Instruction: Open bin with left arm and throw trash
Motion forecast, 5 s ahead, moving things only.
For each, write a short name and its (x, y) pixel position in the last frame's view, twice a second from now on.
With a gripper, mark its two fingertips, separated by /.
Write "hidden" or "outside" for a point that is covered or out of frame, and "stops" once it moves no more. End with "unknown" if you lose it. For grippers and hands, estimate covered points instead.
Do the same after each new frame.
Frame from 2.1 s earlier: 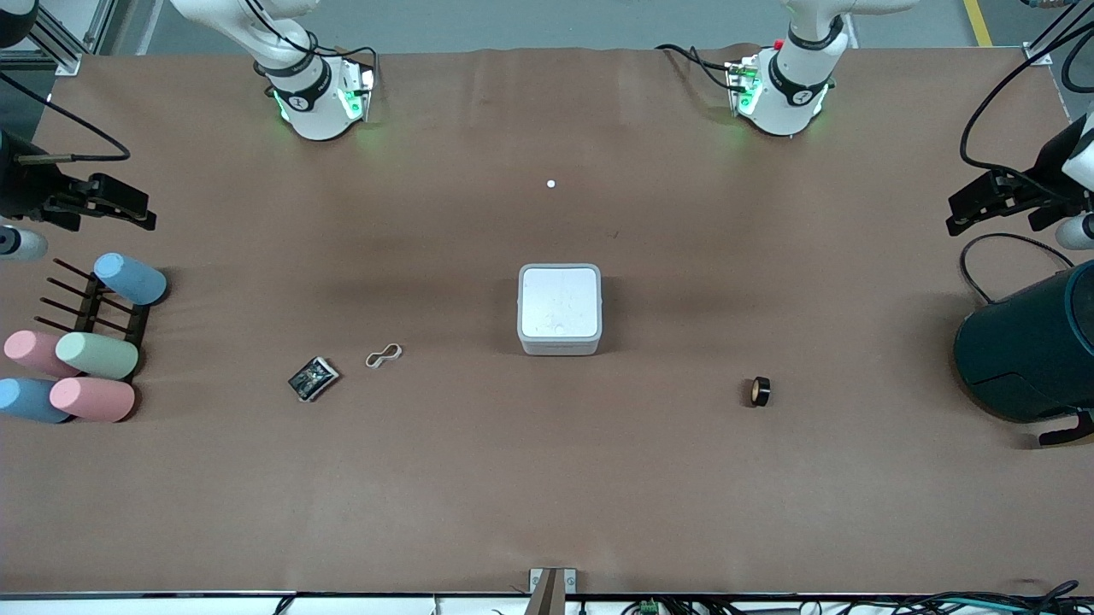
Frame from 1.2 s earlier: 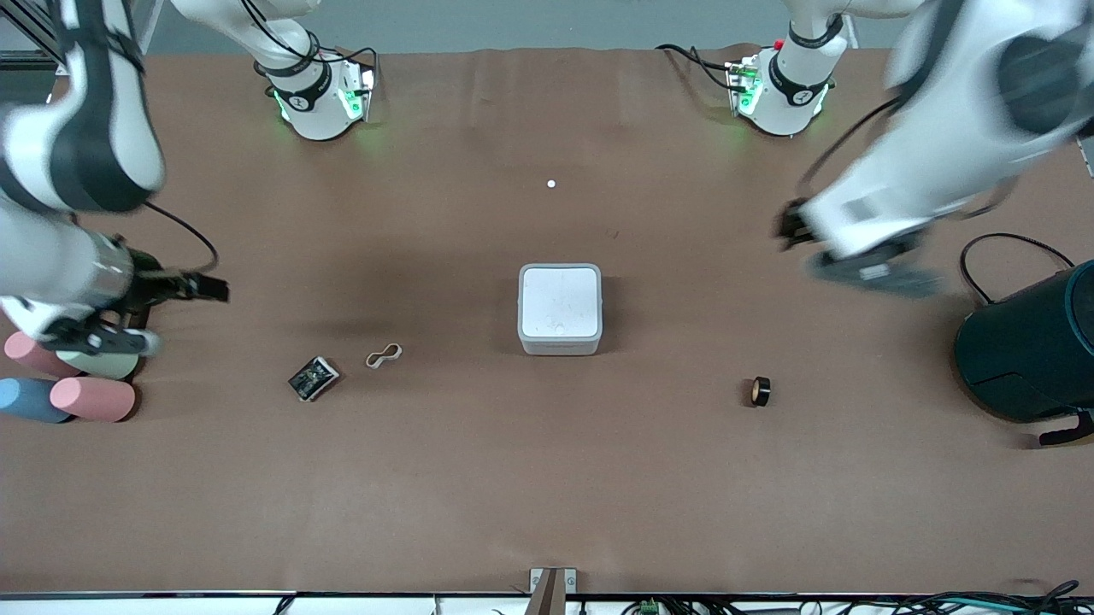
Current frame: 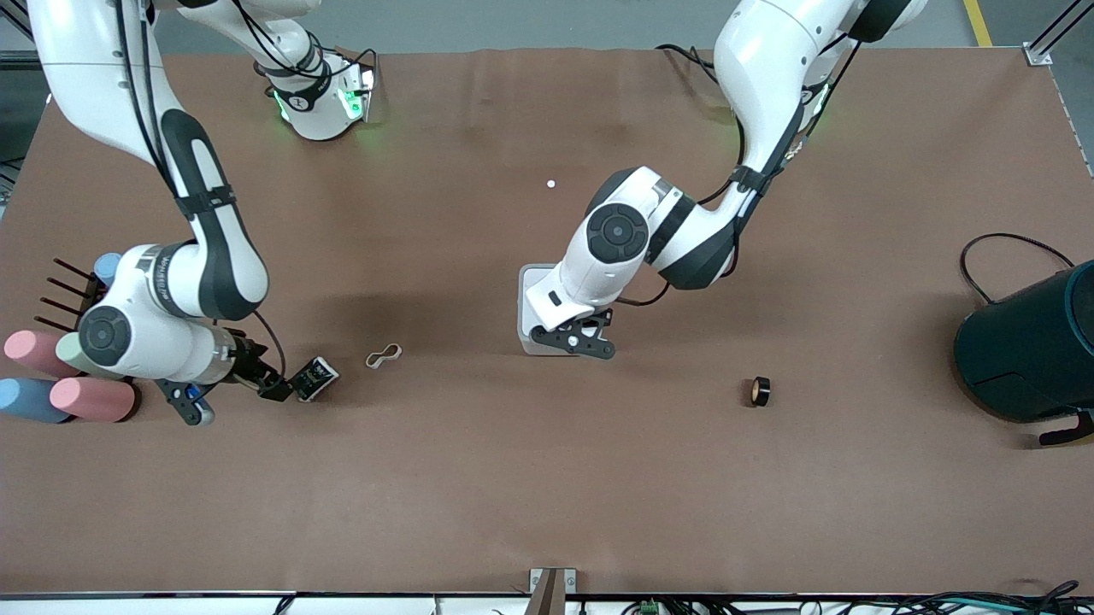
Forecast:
small black packet: (313, 379) (313, 379) (313, 379) (313, 379) (314, 379) (332, 373) (388, 354) (483, 345) (537, 323) (546, 318) (545, 319)
black tape roll: (761, 391) (761, 391) (761, 391) (761, 391) hidden hidden hidden hidden (752, 386) (698, 366) (638, 341)
robot's left gripper: (562, 323)/(563, 323) (560, 324)/(561, 324) (643, 324)/(647, 324) (740, 381)/(778, 391) (739, 389)/(785, 403) (739, 387)/(780, 400) (749, 391)/(773, 399) (755, 394)/(765, 397) (753, 396)/(764, 399) (697, 370)/(708, 371) (631, 345)/(642, 344)
robot's right gripper: (264, 353)/(292, 385) (283, 358)/(310, 390) (294, 364)/(320, 397) (299, 367)/(324, 398) (302, 373)/(319, 395) (313, 371)/(321, 384) (363, 349)/(368, 367) (486, 344)/(489, 361) (540, 311)/(543, 327) (541, 310)/(545, 326) (535, 305)/(542, 337)

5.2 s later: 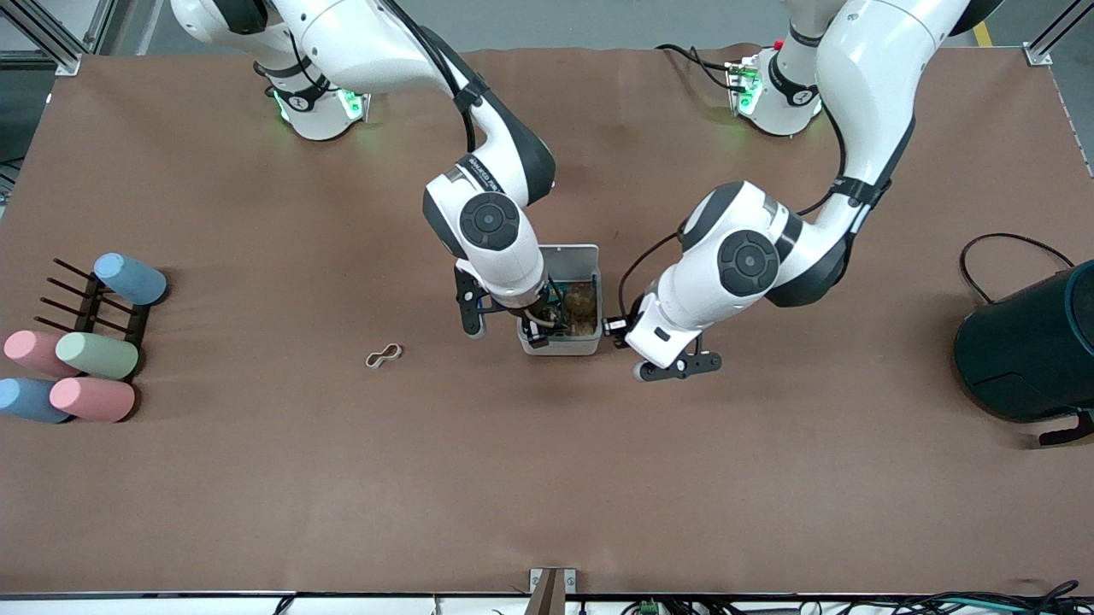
white looped band: (385, 355) (385, 355) hidden (385, 355) (385, 355) (385, 355) (393, 355) (479, 328) (530, 307) (545, 310) (549, 315)
black tape roll: (621, 333) (594, 323) (580, 319) (579, 318) (582, 319) (586, 318) (585, 319) (586, 321) (581, 316) stops
robot's left gripper: (616, 337)/(628, 336) (590, 329)/(601, 328) (574, 321)/(585, 319) (574, 320)/(591, 317) (573, 330)/(618, 322) (579, 322)/(624, 315) (585, 325)/(630, 319) (591, 325)/(637, 319) (599, 318)/(646, 311) (683, 347)/(732, 334) (827, 338)/(887, 337)
robot's right gripper: (535, 304)/(543, 338) (494, 297)/(503, 330) (407, 320)/(420, 349) (389, 332)/(401, 361) (378, 340)/(389, 370) (383, 347)/(387, 359) (390, 353)/(391, 356) (473, 326)/(474, 330) (533, 302)/(535, 304) (541, 307)/(542, 310) (551, 316)/(553, 319)

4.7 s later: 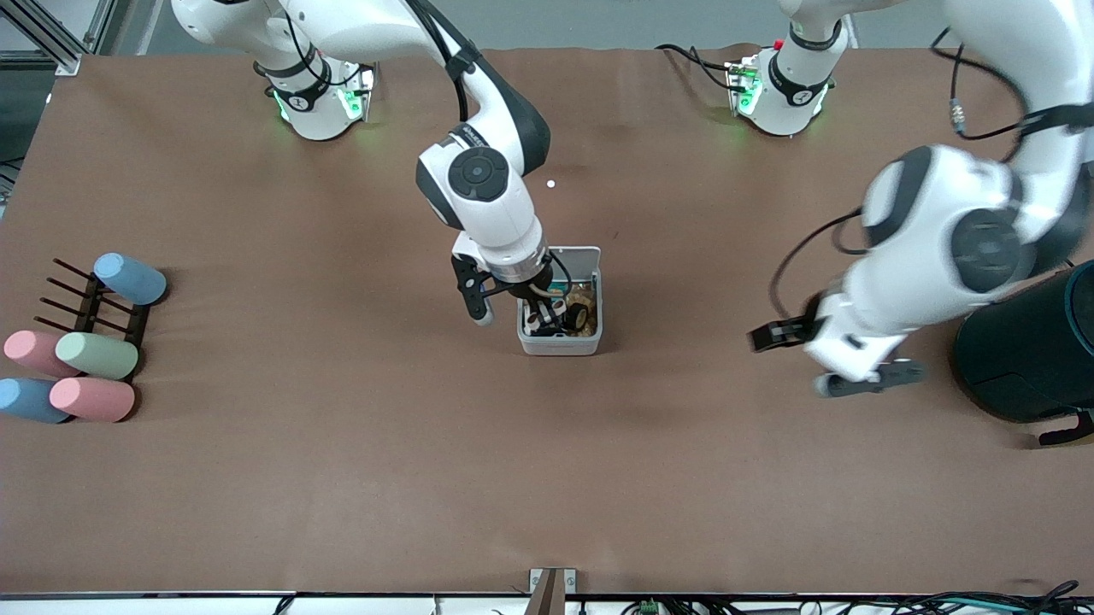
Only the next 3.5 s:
robot's left gripper: (754, 348)/(808, 338) (895, 319)/(962, 324) (939, 239)/(1016, 241) (933, 230)/(1009, 234) (947, 236)/(1023, 238) (949, 245)/(1024, 244) (957, 250)/(1030, 247) (957, 251)/(1030, 248)
robot's right gripper: (548, 313)/(549, 316) (552, 315)/(554, 317) (554, 305)/(563, 313) (540, 297)/(560, 315) (400, 291)/(419, 315) (212, 246)/(244, 264) (66, 198)/(112, 206) (64, 196)/(130, 203)

